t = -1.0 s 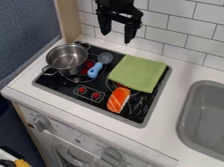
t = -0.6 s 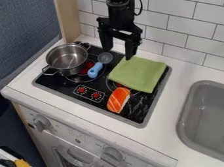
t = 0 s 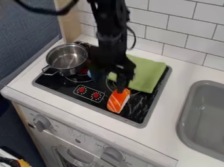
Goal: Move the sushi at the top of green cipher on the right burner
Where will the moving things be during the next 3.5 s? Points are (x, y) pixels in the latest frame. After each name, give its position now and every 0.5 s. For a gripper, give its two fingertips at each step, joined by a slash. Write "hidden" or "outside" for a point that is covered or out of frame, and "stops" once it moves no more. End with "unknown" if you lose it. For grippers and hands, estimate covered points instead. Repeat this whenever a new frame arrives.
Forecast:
orange salmon sushi: (119, 100) (118, 100) (115, 99) (122, 74) (133, 57) (133, 65) (134, 68) (134, 68)
black robot gripper: (98, 84)/(120, 92) (101, 98)/(125, 108) (103, 104)/(121, 111) (112, 79)/(130, 85) (122, 61)/(139, 67) (123, 67)/(140, 73) (122, 60)/(146, 68) (117, 54)/(141, 62)

